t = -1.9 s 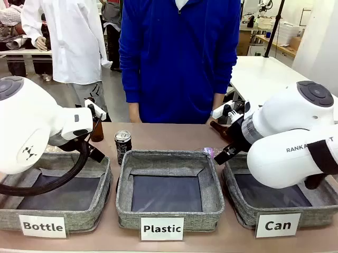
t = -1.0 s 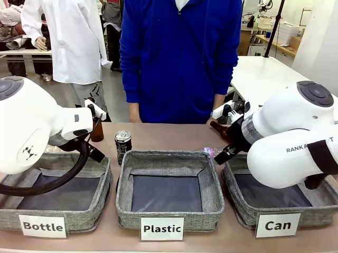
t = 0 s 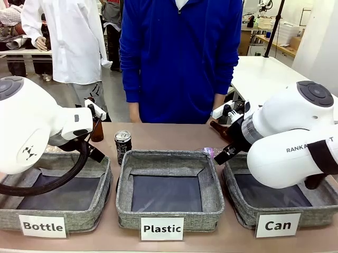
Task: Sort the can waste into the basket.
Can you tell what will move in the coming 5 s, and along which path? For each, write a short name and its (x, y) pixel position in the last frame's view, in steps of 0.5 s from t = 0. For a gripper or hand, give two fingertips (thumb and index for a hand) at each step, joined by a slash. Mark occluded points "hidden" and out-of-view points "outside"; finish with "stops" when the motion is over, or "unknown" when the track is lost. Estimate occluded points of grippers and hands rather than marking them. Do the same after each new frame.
brown glass bottle: (95, 121) (95, 121) (95, 121) (95, 121) (95, 121) (95, 121) (102, 120) (95, 133) (84, 150) (69, 171) (63, 200)
hand on the left: (141, 124)/(137, 131) (141, 124)/(137, 131) (141, 124)/(137, 131) (140, 124)/(136, 129) (138, 100)/(134, 106) (102, 95)/(83, 100) (108, 114)/(100, 124) (102, 126)/(92, 142) (90, 137)/(74, 157) (80, 151)/(56, 172) (85, 146)/(65, 158)
robot's left gripper: (102, 161)/(82, 149) (91, 148)/(65, 143) (54, 97)/(40, 111) outside outside outside (19, 126)/(12, 137) (78, 135)/(66, 139) outside outside outside
robot's right gripper: (233, 149)/(215, 162) (240, 137)/(219, 142) (284, 126)/(268, 112) outside outside stops

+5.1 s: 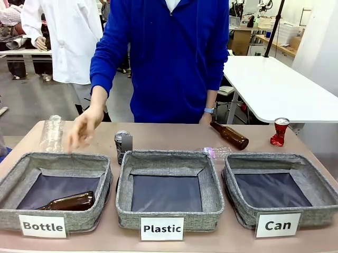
brown glass bottle: (64, 203) (60, 198) (60, 192) stops
large clear plastic bottle: (52, 137) (52, 137) (52, 137) (52, 137) (52, 137) (52, 137) (52, 137) (52, 137) (93, 128) (134, 118) (155, 134)
hand on the left: (88, 140)/(70, 151) (123, 127)/(116, 133) (121, 123)/(116, 130) (124, 123)/(119, 130) (124, 123)/(119, 130) (128, 123)/(123, 130) (115, 111)/(108, 114) (68, 132)/(39, 128) (101, 120)/(83, 124) (134, 107)/(127, 121) (152, 107)/(147, 127)
hand on the right: (199, 124)/(203, 130) (192, 124)/(196, 131) (188, 124)/(192, 130) (189, 124)/(193, 130) (190, 124)/(194, 130) (192, 124)/(196, 130) (196, 125)/(201, 131) (199, 125)/(203, 131) stops
robot's left gripper: outside outside (37, 119)/(31, 122) (87, 127)/(82, 120) (95, 129)/(90, 123) (97, 138)/(97, 129) (100, 145)/(107, 132) (31, 138)/(44, 123) outside outside (68, 114)/(65, 104)

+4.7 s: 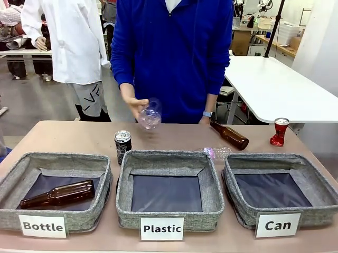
large clear plastic bottle: (151, 114) (158, 147) (165, 179) (170, 200) stops
black drink can: (124, 148) (124, 148) (124, 148) (124, 148) (124, 148) (124, 148) (124, 148) (124, 148) (124, 148) (126, 147) (89, 133)
hand on the left: (147, 102)/(144, 119) (156, 111)/(149, 132) (164, 120)/(154, 144) (170, 120)/(165, 136) (152, 118)/(149, 122) (131, 122)/(126, 127) (123, 123)/(118, 129) (119, 123)/(114, 129) (118, 123)/(113, 129) (120, 123)/(116, 129) (123, 124)/(118, 129)
hand on the right: (199, 125)/(203, 131) (200, 125)/(204, 131) (200, 125)/(205, 131) (200, 125)/(204, 131) (196, 125)/(200, 131) (190, 125)/(195, 131) (188, 124)/(192, 131) (188, 125)/(192, 131) (189, 125)/(193, 131) (188, 123)/(192, 129) (208, 132)/(222, 132)
robot's left gripper: (13, 116)/(14, 104) (81, 114)/(77, 104) (70, 115)/(69, 105) (77, 121)/(77, 110) (102, 141)/(107, 127) (113, 150)/(119, 136) (119, 156)/(127, 144) (121, 161)/(130, 150) (126, 162)/(132, 154) (128, 158)/(133, 153) (109, 135)/(114, 130)

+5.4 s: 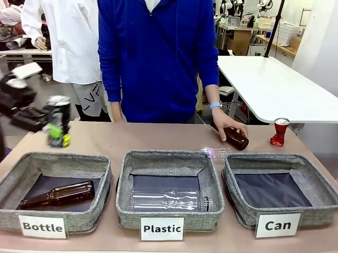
black drink can: (59, 122) (49, 135) (71, 134) (88, 128) (76, 128) hidden hidden hidden (144, 99) (234, 137) (266, 163)
brown glass bottle: (230, 135) (204, 121) (177, 113) (146, 115) (95, 137) (53, 171) (53, 187) (54, 190) stops
hand on the left: (125, 124)/(120, 130) (139, 116)/(136, 122) (156, 107)/(151, 120) (151, 107)/(141, 124) (100, 132)/(83, 141) (59, 164)/(33, 166) (80, 158)/(57, 161) (129, 115)/(132, 121) (122, 123)/(117, 129) (119, 123)/(115, 129) (119, 123)/(114, 129)
hand on the right: (224, 140)/(247, 135) (205, 117)/(215, 125) (186, 101)/(186, 120) (182, 105)/(180, 120) (197, 122)/(201, 124) (201, 122)/(206, 125) (199, 122)/(203, 126) (194, 124)/(198, 130) (187, 124)/(191, 131) stops
robot's left gripper: (54, 141)/(62, 136) (45, 157)/(53, 150) (68, 150)/(75, 144) (119, 141)/(123, 135) outside outside outside (5, 121)/(2, 120) (168, 114)/(163, 110) (238, 153)/(232, 146) (272, 184)/(266, 174)

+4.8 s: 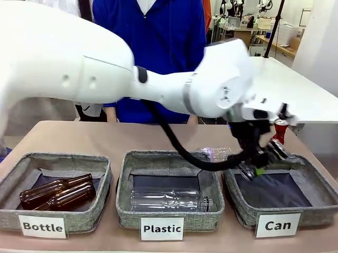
black drink can: (263, 160) (271, 168) (266, 190) stops
small plastic bottle with blue cap: (211, 154) (211, 154) (211, 154) (211, 154) (211, 154) (198, 140) (186, 125) (178, 120) (177, 144) (161, 172) (157, 178)
hand on the left: (118, 123)/(114, 129) (119, 123)/(115, 129) (123, 123)/(118, 129) (133, 123)/(128, 129) (135, 123)/(131, 129) (135, 123)/(131, 129) (135, 123)/(131, 129) (134, 122)/(130, 128) (134, 122)/(130, 128) (133, 122)/(129, 128) (131, 122)/(127, 128)
hand on the right: (187, 124)/(192, 130) (189, 124)/(193, 130) (190, 124)/(194, 129) (186, 116)/(187, 122) (196, 132)/(205, 141) (195, 128)/(197, 137) (193, 125)/(190, 133) (189, 125)/(179, 133) (192, 132)/(185, 144) (194, 130)/(182, 146) (186, 117)/(180, 125)
robot's left gripper: (268, 177)/(261, 167) (269, 179)/(263, 169) (270, 180)/(261, 164) (261, 161)/(248, 147) (179, 120)/(167, 122) (71, 119)/(72, 134) (26, 117)/(32, 137) (39, 118)/(44, 137) stops
robot's right gripper: outside outside outside outside outside (286, 146)/(289, 118) (285, 145)/(289, 117) (286, 145)/(289, 116) (286, 145)/(289, 116) (301, 149)/(294, 127) outside

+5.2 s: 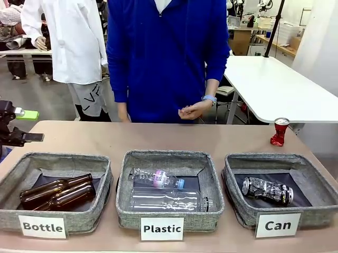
hand on the left: (130, 123)/(126, 129) (125, 125)/(120, 130) (116, 125)/(112, 131) (117, 125)/(113, 131) (116, 125)/(112, 131) (124, 125)/(120, 131) (132, 125)/(128, 131) (137, 125)/(133, 131) stops
hand on the right: (183, 111)/(179, 114) (197, 124)/(201, 129) (185, 125)/(189, 131) (187, 125)/(192, 132) (187, 124)/(191, 131) (194, 125)/(199, 131) (202, 125)/(206, 132) (206, 125)/(210, 132) stops
robot's right gripper: outside outside (317, 130)/(310, 132) (315, 131)/(308, 136) (304, 134)/(299, 143) (296, 136)/(290, 147) (290, 132)/(283, 143) (283, 132)/(277, 143) (275, 132)/(271, 140) (273, 131)/(270, 137) (269, 130)/(269, 131)

